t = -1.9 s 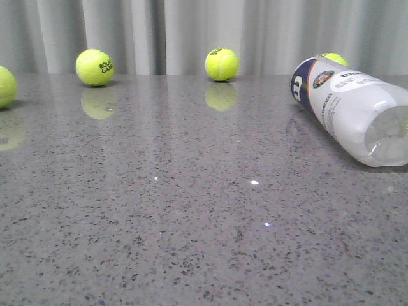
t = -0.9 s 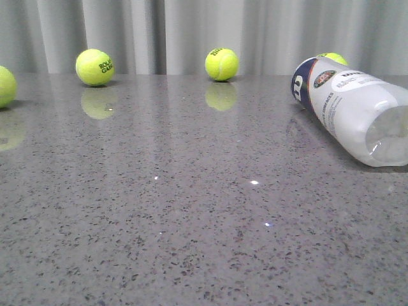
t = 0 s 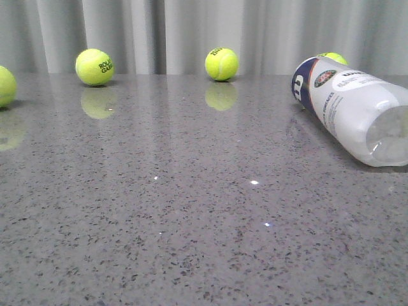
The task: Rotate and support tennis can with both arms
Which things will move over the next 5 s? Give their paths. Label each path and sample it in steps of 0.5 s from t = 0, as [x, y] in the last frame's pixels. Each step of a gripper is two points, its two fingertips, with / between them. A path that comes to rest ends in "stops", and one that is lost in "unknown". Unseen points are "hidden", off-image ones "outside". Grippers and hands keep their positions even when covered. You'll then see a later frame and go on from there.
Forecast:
white and blue tennis can: [350, 107] [350, 107] [350, 107] [350, 106] [345, 67] [298, 23] [240, 51] [211, 93] [213, 98] [214, 104] [214, 106]
robot's right gripper: outside outside [366, 80]/outside [344, 127]/[390, 133] [348, 117]/[388, 121] [307, 38]/[327, 29] [244, 101]/[240, 76] [236, 144]/[230, 120] [239, 150]/[232, 124] [241, 153]/[233, 125] [243, 135]/[235, 107]

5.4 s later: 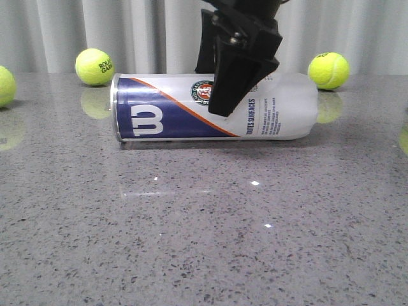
robot's right gripper: [245, 132]/[236, 104] [248, 124]/[239, 95] [249, 91]/[253, 68] outside outside outside outside outside stops

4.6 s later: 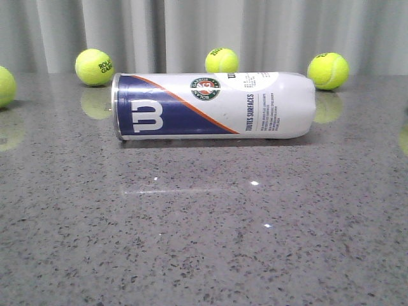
white and blue tennis can: [214, 106] [214, 106] [214, 106] [214, 106] [214, 106] [215, 103] [217, 98] [219, 93] [193, 63] [125, 13] [27, 21]
robot's left gripper: outside outside outside outside [48, 44]/[80, 7] [122, 111]/[147, 77] [165, 120]/[186, 84] [182, 97]/[185, 91] [181, 27]/[182, 25] outside outside

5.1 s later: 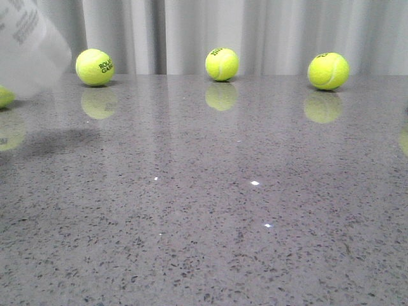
white and blue tennis can: [6, 25] [3, 70] [2, 69] [12, 63] [22, 58] [28, 54] stops

